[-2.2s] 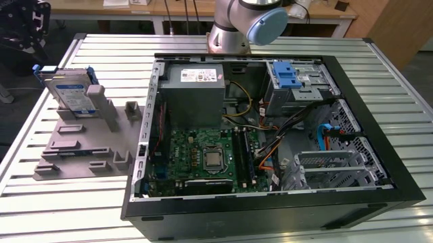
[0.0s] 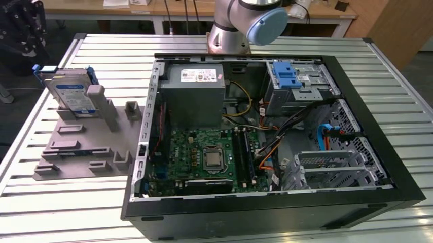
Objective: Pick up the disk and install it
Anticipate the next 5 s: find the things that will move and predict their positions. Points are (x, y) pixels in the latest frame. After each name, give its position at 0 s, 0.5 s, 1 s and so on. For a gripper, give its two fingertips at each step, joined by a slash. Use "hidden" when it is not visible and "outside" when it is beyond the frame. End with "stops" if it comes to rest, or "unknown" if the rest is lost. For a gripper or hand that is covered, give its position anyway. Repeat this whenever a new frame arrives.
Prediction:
gripper: (46, 60)/(44, 63) (48, 57)/(42, 66) (50, 55)/(40, 69) (50, 55)/(40, 72) (50, 57)/(40, 74) (54, 58)/(44, 75) (54, 62)/(45, 78) (55, 63)/(46, 79) (56, 64)/(46, 81) stops

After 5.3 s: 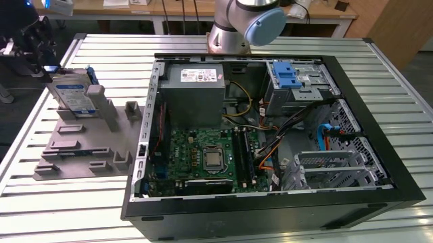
gripper: (57, 68)/(49, 82) (58, 70)/(51, 84) (59, 70)/(51, 84) (60, 72)/(52, 86) (60, 73)/(53, 87) (61, 74)/(54, 88) (61, 75)/(54, 89) (62, 75)/(54, 89) (61, 77)/(55, 88) stops

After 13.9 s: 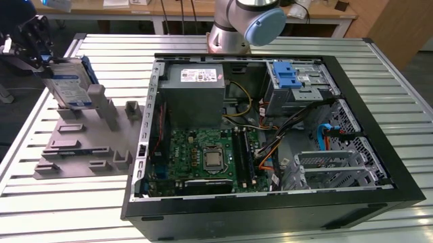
gripper: (54, 69)/(50, 78) (54, 69)/(49, 77) (54, 68)/(49, 76) (53, 67)/(48, 75) (52, 66)/(48, 74) (52, 66)/(47, 74) (51, 65)/(46, 73) stops

